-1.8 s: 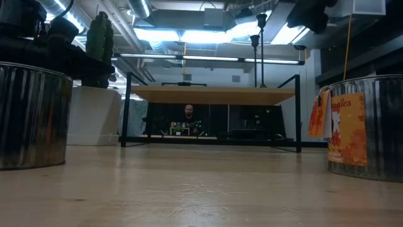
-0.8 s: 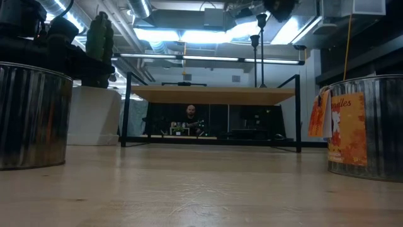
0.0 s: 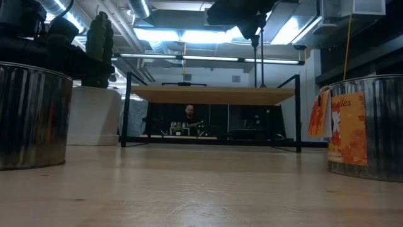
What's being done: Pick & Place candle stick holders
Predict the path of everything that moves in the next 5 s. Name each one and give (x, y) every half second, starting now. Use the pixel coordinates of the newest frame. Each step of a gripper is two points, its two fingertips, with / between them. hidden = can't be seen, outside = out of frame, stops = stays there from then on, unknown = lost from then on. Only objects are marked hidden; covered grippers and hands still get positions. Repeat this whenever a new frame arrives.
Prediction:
robot's left gripper: (115, 71)/(114, 70) (115, 71)/(114, 70) (115, 71)/(114, 70) (115, 71)/(114, 70) (115, 72)/(114, 69) (108, 47)/(104, 43) outside outside outside outside outside
robot's right gripper: (209, 14)/(209, 19) outside outside outside outside outside outside outside outside outside outside

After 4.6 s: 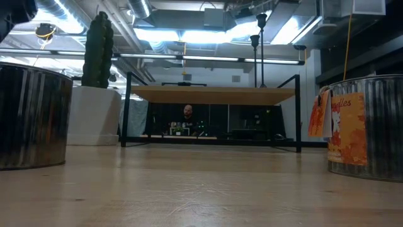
tall black candlestick holder: hidden hidden hidden hidden (39, 16) (113, 21) (171, 24) (185, 28) (191, 28) (193, 26) (201, 21)

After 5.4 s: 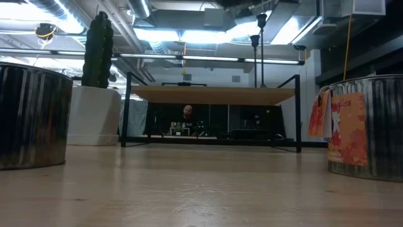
tall black candlestick holder: (232, 2) (279, 2) (316, 3) (302, 10) (277, 21) (272, 34) (277, 39) (271, 42) (266, 49) (265, 53) (267, 52)
robot's left gripper: outside (150, 2)/outside outside outside (130, 5)/outside (130, 14)/(126, 9) (131, 12)/(126, 7) stops
robot's right gripper: outside outside outside outside (253, 3)/(253, 3) (270, 22)/(270, 22) (273, 37)/(273, 37) (267, 38)/(267, 38) (261, 56)/(261, 56) (262, 60)/(262, 60) (263, 62)/(263, 62)

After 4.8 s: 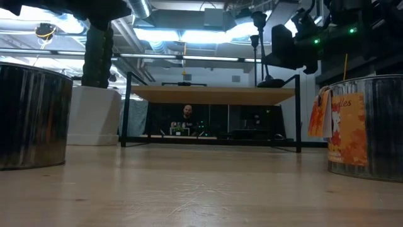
robot's left gripper: (131, 11)/(127, 5) (131, 11)/(127, 5) (131, 11)/(127, 5) (131, 11)/(127, 5) (131, 11)/(127, 6) (131, 11)/(127, 6) (131, 11)/(127, 6) (131, 11)/(127, 6) (131, 10)/(127, 5) (132, 8)/(128, 3) (139, 14)/(135, 9)
robot's right gripper: (263, 61)/(263, 61) (262, 63)/(265, 65) (264, 64)/(269, 66) (260, 57)/(268, 59) (269, 52)/(277, 56) (273, 58)/(276, 61) (274, 77)/(275, 77) (273, 81)/(274, 81) (271, 59)/(272, 59) (276, 24)/(275, 25) (284, 24)/(282, 30)

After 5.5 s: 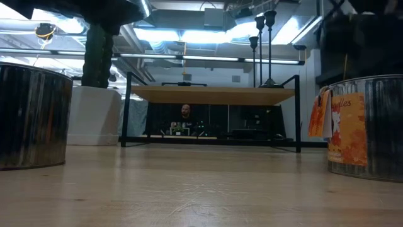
ribbed metal tin with orange label: (368, 128) (368, 128) (368, 128) (367, 128) (362, 127) (360, 127) (337, 127) (307, 126) (303, 125) stops
red and white patterned candle jar: hidden hidden hidden (341, 149) (304, 149) (297, 149) (273, 149) (244, 148) (232, 148) stops
robot's left gripper: (144, 14)/(139, 9) outside outside (135, 1)/outside (135, 1)/outside (134, 0)/outside (134, 2)/outside (134, 3)/outside (133, 1)/outside stops
robot's right gripper: (368, 69)/(364, 84) outside (401, 145)/(394, 146) (368, 159)/(362, 159) (299, 128)/(295, 130) (308, 112)/(303, 115) (326, 140)/(320, 141) (271, 143)/(265, 144) (279, 68)/(271, 75) outside outside

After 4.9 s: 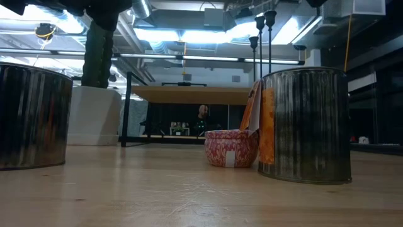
robot's left gripper: (131, 2)/outside (130, 5)/outside (130, 8)/outside (130, 8)/outside (130, 8)/outside (130, 9)/outside outside (152, 28)/(141, 24) (183, 37)/(169, 34) (197, 49)/(175, 39) (203, 76)/(179, 76)
robot's right gripper: outside outside (369, 23)/(355, 29) (375, 31)/(360, 35) (343, 43)/(334, 45) (332, 55)/(325, 57) stops

